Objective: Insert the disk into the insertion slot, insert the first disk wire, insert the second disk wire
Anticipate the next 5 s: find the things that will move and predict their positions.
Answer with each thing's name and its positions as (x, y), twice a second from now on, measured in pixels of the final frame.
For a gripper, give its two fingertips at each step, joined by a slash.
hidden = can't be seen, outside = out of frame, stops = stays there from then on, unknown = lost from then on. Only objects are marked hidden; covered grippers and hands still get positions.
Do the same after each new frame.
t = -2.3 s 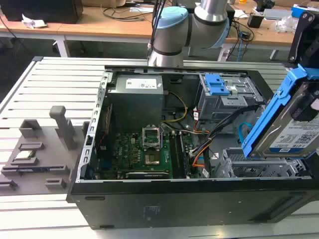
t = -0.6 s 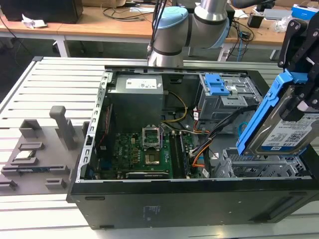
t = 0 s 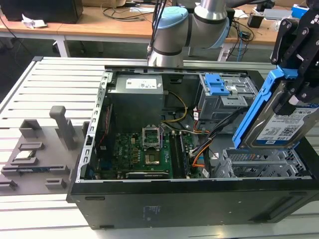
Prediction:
hard drive in blue caddy: (281, 111) (278, 114) (276, 118) (274, 122) (273, 125) (272, 127) (270, 130) (268, 133) (263, 140) (258, 149) (253, 158)
black two-finger gripper: (282, 113)/(279, 107) (277, 116)/(275, 110) (274, 120)/(272, 114) (273, 124)/(271, 118) (272, 127)/(270, 121) (271, 129)/(269, 123) (269, 132)/(267, 126) (267, 135)/(265, 129) (265, 137)/(262, 130) (263, 140)/(259, 130) (262, 142)/(256, 131)

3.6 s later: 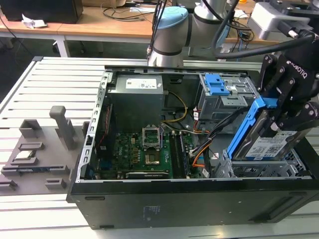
hard drive in blue caddy: (268, 133) (262, 142) (257, 151) (252, 160) (246, 168) (244, 172) stops
black two-finger gripper: (266, 135)/(264, 129) (265, 138)/(261, 130) (263, 140)/(259, 130) (261, 143)/(256, 131) (260, 145)/(253, 131) (259, 145)/(252, 132) (258, 142)/(253, 133) (257, 140)/(254, 134) (257, 139)/(255, 134) (261, 138)/(259, 133) (269, 135)/(267, 131)

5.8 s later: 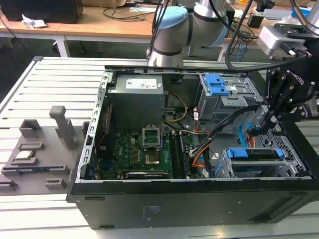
black two-finger gripper: (264, 128)/(262, 123) (265, 129)/(262, 122) (266, 130)/(262, 122) (267, 132)/(262, 122) (265, 134)/(260, 125) (264, 135)/(260, 126) (264, 136)/(259, 127) (263, 135)/(260, 129) (263, 134)/(261, 131) (264, 139)/(263, 136) (266, 144)/(264, 141)

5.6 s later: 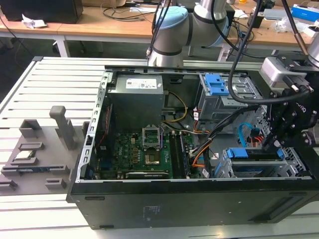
black two-finger gripper: (268, 150)/(266, 146) (268, 150)/(266, 147) (267, 151)/(265, 147) (267, 151)/(265, 148) (267, 151)/(265, 147) (270, 151)/(266, 143) (273, 145)/(269, 136) (277, 137)/(273, 130) (279, 132)/(275, 127) (280, 130)/(276, 124) (282, 132)/(275, 121)

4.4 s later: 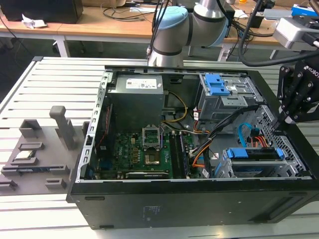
black two-finger gripper: (280, 129)/(276, 125) (281, 132)/(275, 122) (279, 133)/(272, 122) (274, 134)/(268, 124) (267, 134)/(262, 125) (260, 135)/(255, 126) (253, 135)/(249, 127) (253, 135)/(249, 127) (253, 134)/(249, 128) (252, 133)/(250, 130) (253, 138)/(251, 135)

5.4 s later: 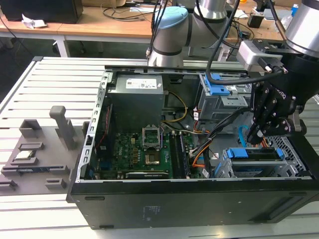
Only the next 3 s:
black two-finger gripper: (253, 142)/(251, 139) (254, 144)/(252, 141) (255, 147)/(253, 144) (256, 148)/(254, 145) (257, 149)/(255, 146) stops

